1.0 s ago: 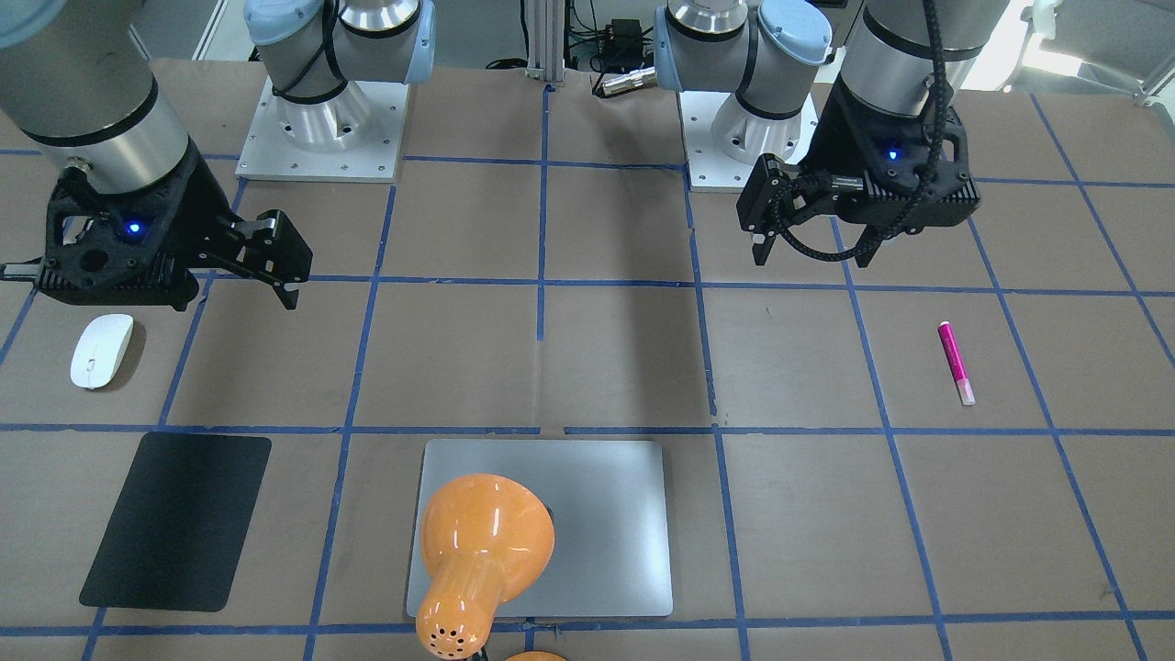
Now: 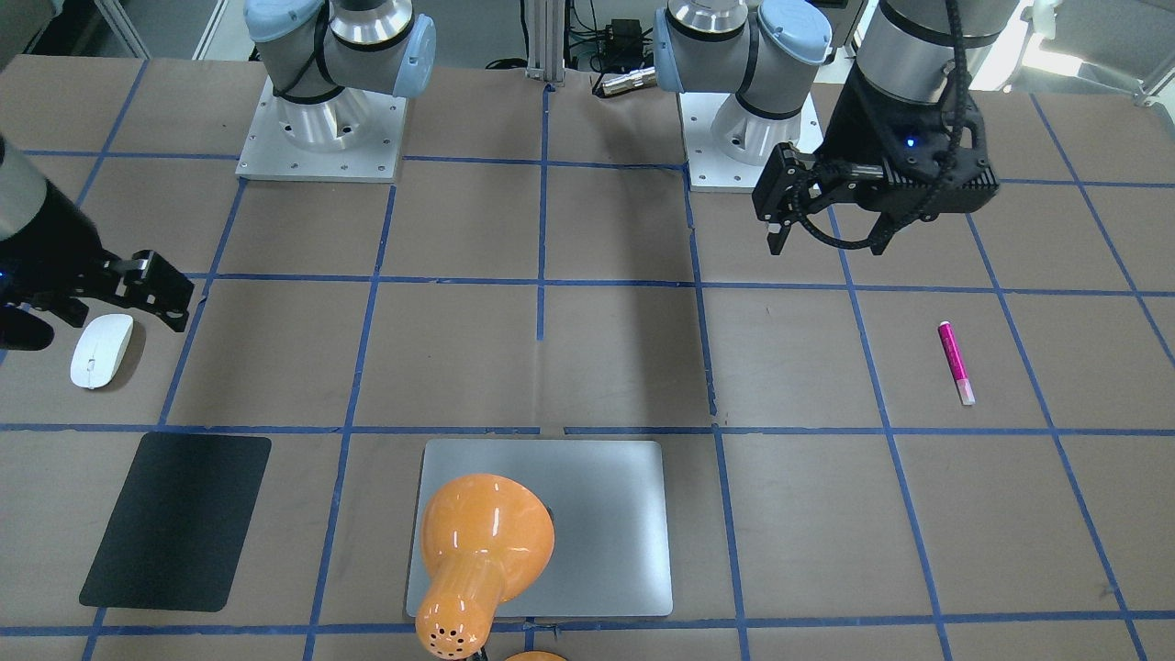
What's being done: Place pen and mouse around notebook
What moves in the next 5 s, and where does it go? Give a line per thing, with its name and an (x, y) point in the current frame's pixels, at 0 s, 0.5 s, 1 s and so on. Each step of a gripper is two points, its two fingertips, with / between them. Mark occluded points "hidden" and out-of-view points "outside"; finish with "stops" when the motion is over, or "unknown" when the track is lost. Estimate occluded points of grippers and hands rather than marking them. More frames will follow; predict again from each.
pink pen: (955, 362) (955, 362) (955, 362) (955, 362) (949, 361) (940, 360) (904, 360) (767, 361) (631, 361) (564, 355) (537, 350)
white computer mouse: (101, 349) (101, 349) (101, 349) (101, 349) (96, 348) (90, 346) (91, 358) (121, 418) (151, 477) (171, 498) (183, 502)
robot's left gripper: (868, 252)/(778, 251) (1014, 294)/(937, 295) (1021, 361)/(957, 355) (975, 378)/(919, 371) (961, 380)/(931, 376) (955, 380)/(944, 379) (919, 378)/(910, 380) (790, 385)/(783, 392) (642, 373)/(637, 382) (565, 349)/(563, 359) (555, 346)/(552, 357)
robot's right gripper: (184, 323)/(91, 319) (89, 341)/(9, 344) (136, 333)/(67, 341) (136, 345)/(69, 352) (133, 347)/(68, 351) (127, 348)/(83, 350) (106, 350)/(58, 349) (124, 414)/(69, 413) (181, 488)/(130, 487) (203, 502)/(155, 499) (211, 501)/(142, 497)

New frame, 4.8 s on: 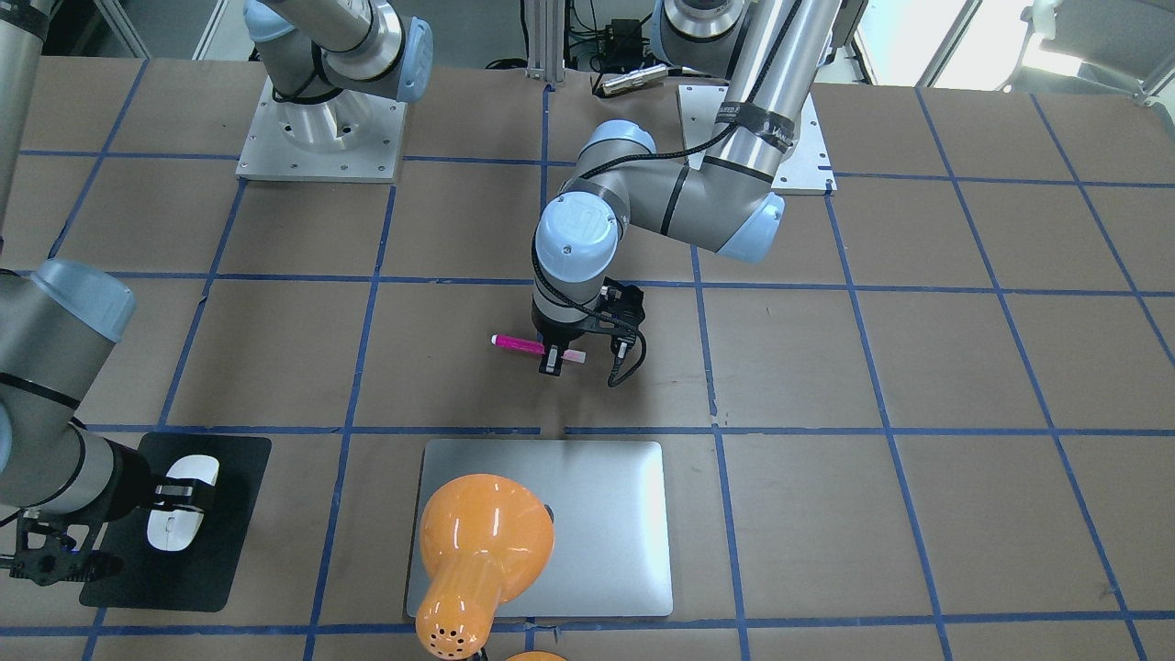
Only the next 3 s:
robot's left gripper: (556, 347)/(554, 357) (558, 334)/(549, 366) (605, 299)/(561, 343) (731, 250)/(657, 263) (824, 240)/(742, 231) (834, 234)/(751, 225) (846, 227)/(763, 223)
robot's right gripper: (210, 502)/(155, 499) (195, 490)/(118, 485) (221, 435)/(129, 436) (310, 352)/(214, 351) (323, 280)/(227, 277) (313, 295)/(214, 292) (304, 300)/(205, 294)

